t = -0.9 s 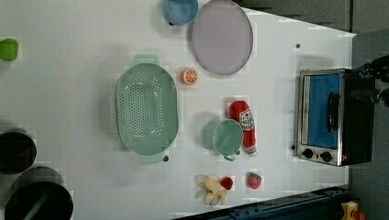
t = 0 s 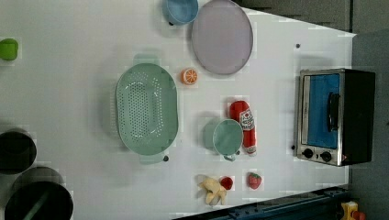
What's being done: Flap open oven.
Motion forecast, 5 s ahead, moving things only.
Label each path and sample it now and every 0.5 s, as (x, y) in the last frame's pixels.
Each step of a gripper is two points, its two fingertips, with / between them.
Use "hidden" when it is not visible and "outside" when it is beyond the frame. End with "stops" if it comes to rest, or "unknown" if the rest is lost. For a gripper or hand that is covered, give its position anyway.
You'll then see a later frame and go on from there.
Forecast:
blue oven door with black handle: (322, 112) (322, 112) (322, 112) (322, 112) (322, 112) (322, 112) (322, 112) (317, 111) (309, 111) (293, 110) (291, 110)
robot gripper: outside (372, 125)/(368, 127) (371, 118)/(374, 122) (356, 112)/(359, 114) (337, 114)/(342, 116) (334, 115)/(339, 116) (330, 115)/(335, 116) (316, 113)/(322, 114) (298, 110)/(305, 111) (271, 113)/(277, 114) (268, 106)/(275, 108)

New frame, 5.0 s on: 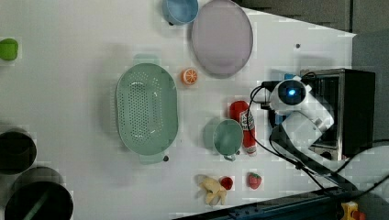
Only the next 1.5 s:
robot gripper: (268, 106)/(275, 108) (289, 92)/(294, 95) (323, 95)/(324, 100) (354, 123)/(358, 129)

